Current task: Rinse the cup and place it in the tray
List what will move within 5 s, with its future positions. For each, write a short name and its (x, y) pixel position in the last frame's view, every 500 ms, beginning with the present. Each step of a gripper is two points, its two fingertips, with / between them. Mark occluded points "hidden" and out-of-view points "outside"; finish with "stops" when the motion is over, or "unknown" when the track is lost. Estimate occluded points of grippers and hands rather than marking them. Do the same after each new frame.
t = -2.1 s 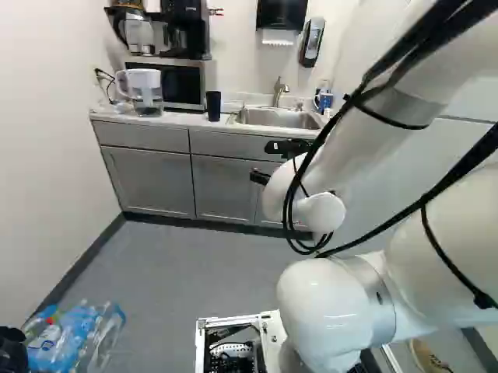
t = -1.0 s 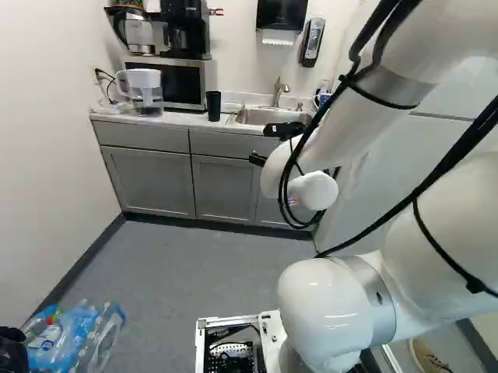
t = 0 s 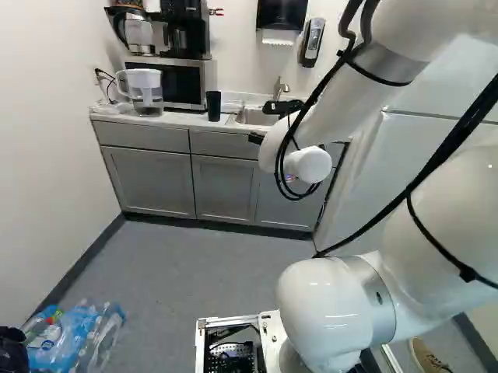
robot gripper: (252, 134)/(291, 138) (252, 127)/(291, 130) (252, 119)/(291, 123) (252, 113)/(291, 116) (252, 106)/(291, 109) (252, 100)/(291, 103) (252, 94)/(291, 97) (253, 88)/(292, 91) (253, 82)/(292, 85) (253, 77)/(292, 80) (253, 72)/(292, 75)

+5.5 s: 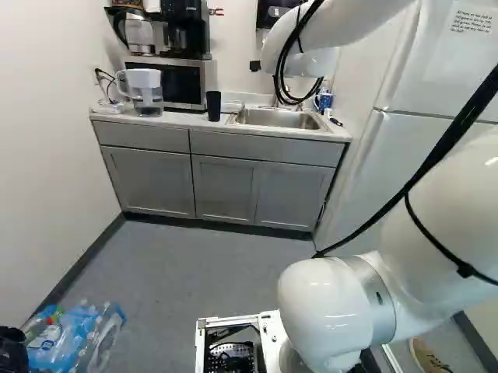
dark plastic cup: (213, 106) (212, 107) (207, 109) (206, 110) (218, 113) (224, 114) (221, 117) (216, 120) (210, 122) (207, 124) (206, 124)
metal faucet handle: (278, 82) (278, 82) (275, 83) (279, 84) (296, 84) (308, 85) stops

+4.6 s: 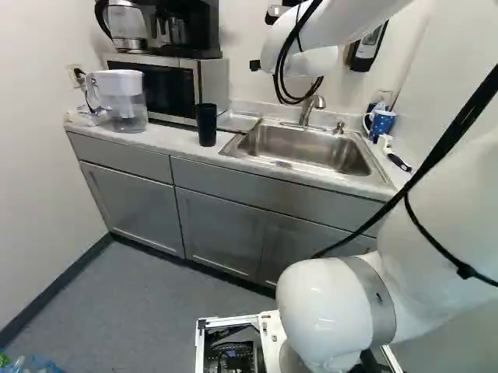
robot gripper: (254, 68)/(293, 71) (261, 70)/(298, 73) (269, 73)/(303, 76) (275, 79)/(307, 82) (278, 81)/(309, 84) (281, 83)/(312, 87) (282, 83)/(311, 86) (282, 79)/(311, 83) (282, 77)/(311, 80) (280, 77)/(310, 80) (272, 78)/(304, 81)

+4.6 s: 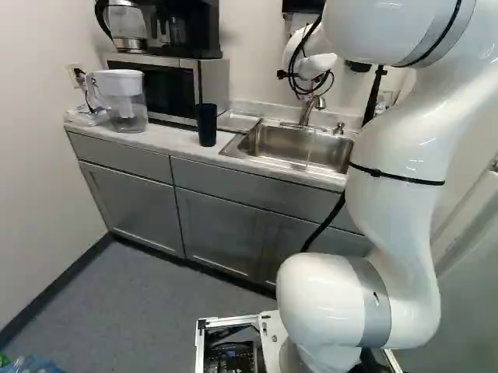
robot gripper: (279, 77)/(310, 80) (270, 79)/(302, 82) (263, 85)/(297, 88) (262, 98)/(298, 101) (269, 113)/(306, 115) (280, 127)/(318, 130) (285, 132)/(324, 137) (279, 132)/(318, 136) (267, 131)/(305, 134) (254, 131)/(292, 132) (242, 132)/(280, 131)

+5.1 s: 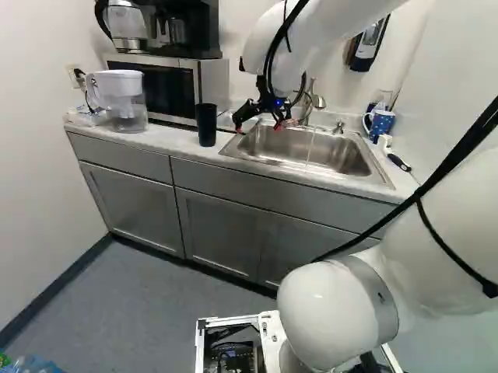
robot gripper: (240, 132)/(278, 131) (224, 133)/(262, 131) (211, 134)/(247, 129) (200, 131)/(236, 126) (195, 130)/(231, 124) (193, 127)/(229, 122) (189, 124)/(227, 122) (186, 124)/(225, 122) stops

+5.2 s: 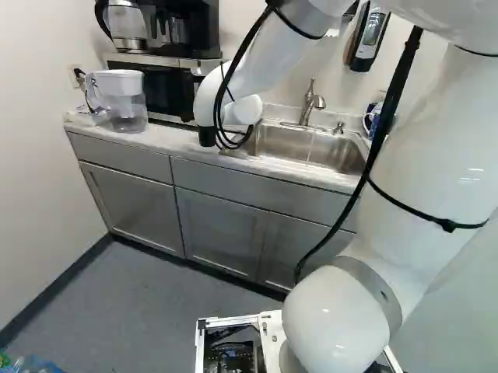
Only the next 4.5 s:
robot gripper: (184, 121)/(223, 124) (184, 120)/(223, 123) (184, 120)/(223, 123) (184, 124)/(223, 127) (191, 125)/(219, 127) (198, 123)/(218, 126) (206, 115)/(226, 117) (214, 107)/(234, 109) (224, 103)/(244, 106) (236, 102)/(255, 105)

